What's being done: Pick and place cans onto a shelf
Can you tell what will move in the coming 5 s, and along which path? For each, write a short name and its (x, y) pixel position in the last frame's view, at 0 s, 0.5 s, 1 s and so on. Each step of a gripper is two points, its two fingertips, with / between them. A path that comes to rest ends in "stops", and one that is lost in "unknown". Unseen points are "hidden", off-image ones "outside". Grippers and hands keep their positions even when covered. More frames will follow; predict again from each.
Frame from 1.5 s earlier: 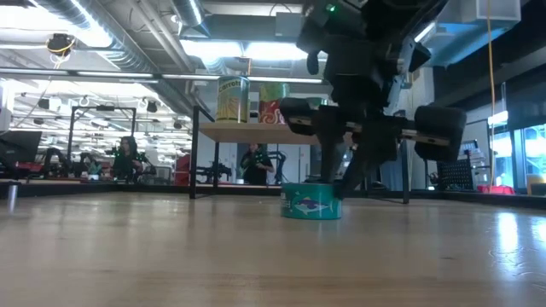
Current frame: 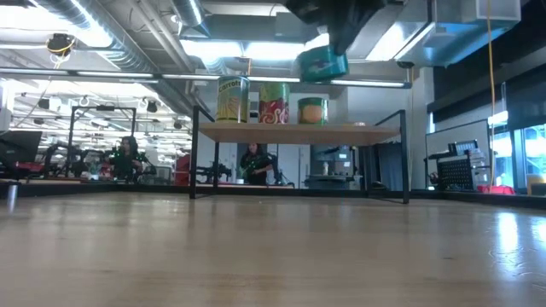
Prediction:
short teal tuna can: (322, 65) (333, 63) (344, 61) (350, 88) (357, 115) (364, 121) (367, 121) stops
robot's right gripper: (336, 56)/(335, 56) (356, 65)/(355, 65) (347, 52)/(346, 52) (356, 80)/(356, 80) (360, 117)/(360, 118) (369, 121)/(368, 121) (371, 121)/(369, 122) (373, 102)/(371, 104) (378, 85)/(377, 85) (390, 49)/(390, 49) (397, 9)/(397, 9)

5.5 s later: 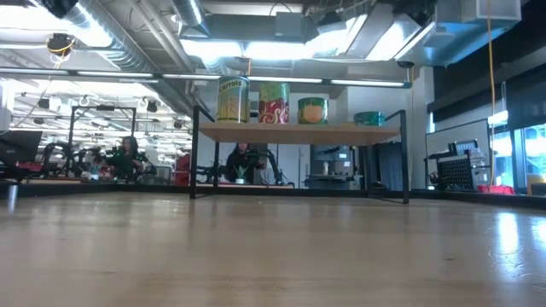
robot's left gripper: outside outside outside outside outside outside outside outside outside outside (38, 10)/(38, 10)
robot's right gripper: (393, 12)/(393, 12) (411, 24)/(411, 24) (417, 15)/(417, 15) (407, 39)/(407, 39) (429, 30)/(428, 30) (439, 23)/(439, 23) (439, 24)/(439, 24) (458, 15)/(458, 15) (436, 45)/(436, 45) (432, 67)/(431, 68) (426, 75)/(425, 76)

